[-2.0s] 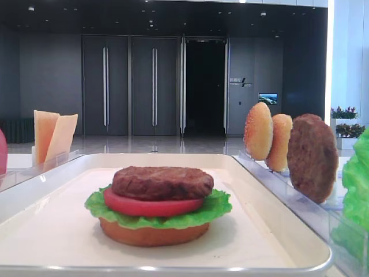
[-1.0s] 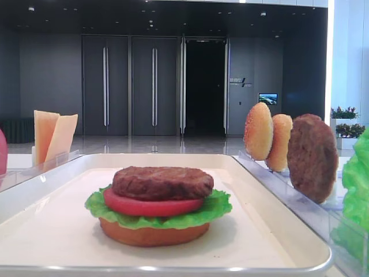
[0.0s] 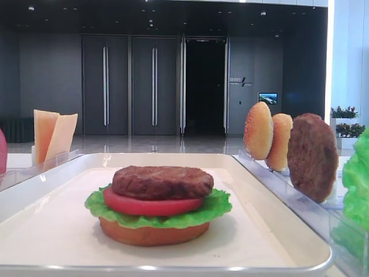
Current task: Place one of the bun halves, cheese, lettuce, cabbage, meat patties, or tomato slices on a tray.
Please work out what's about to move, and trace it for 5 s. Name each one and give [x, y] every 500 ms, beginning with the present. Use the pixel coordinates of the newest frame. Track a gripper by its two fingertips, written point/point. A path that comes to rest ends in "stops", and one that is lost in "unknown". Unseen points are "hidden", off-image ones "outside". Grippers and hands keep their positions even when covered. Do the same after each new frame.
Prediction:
pale orange cheese slice: [61, 142] [61, 142] [61, 142] [61, 142] [61, 142] [61, 142] [61, 142] [61, 142] [60, 141] [66, 121] [75, 96]
robot's left gripper: outside outside [10, 85]/[29, 86] [82, 78]/[103, 81] [70, 87]/[95, 90] [58, 104]/[84, 109] [57, 121]/[82, 127] [57, 134]/[81, 140] [63, 135]/[65, 135] [73, 114]/[74, 115] [74, 90]/[76, 91]

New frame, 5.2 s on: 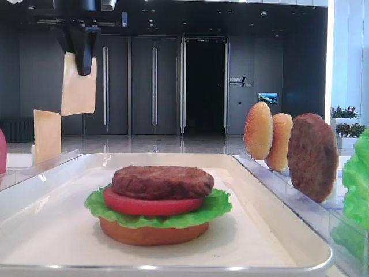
pale orange cheese slice: [79, 85] [85, 74] [101, 71] [129, 80] [158, 89] [176, 99] [173, 110] [153, 127] [162, 131] [173, 131] [170, 137]
robot's left gripper: [81, 77]/[83, 77] [69, 53]/[71, 53] [139, 54]/[141, 53] [175, 48]/[176, 46] [169, 74]/[170, 72] [167, 85]/[168, 82] [170, 90]/[172, 88] [148, 110]/[149, 108] [155, 118]/[156, 116] [168, 108]/[169, 106] [162, 122]/[163, 120]

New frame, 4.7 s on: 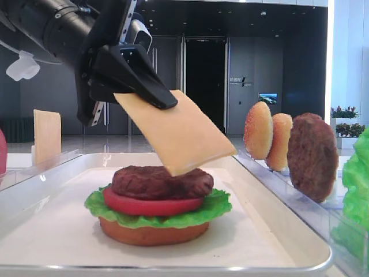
pale orange cheese slice: [177, 131] [166, 141] [156, 149] [153, 153] [152, 160] [153, 170] stops
robot's left gripper: [171, 113]/[172, 110] [161, 123]/[162, 121] [150, 133]/[151, 131] [147, 136]/[150, 131] [136, 143]/[154, 117] [124, 136]/[150, 106] [111, 85]/[136, 62] [2, 68]/[30, 61] outside outside outside

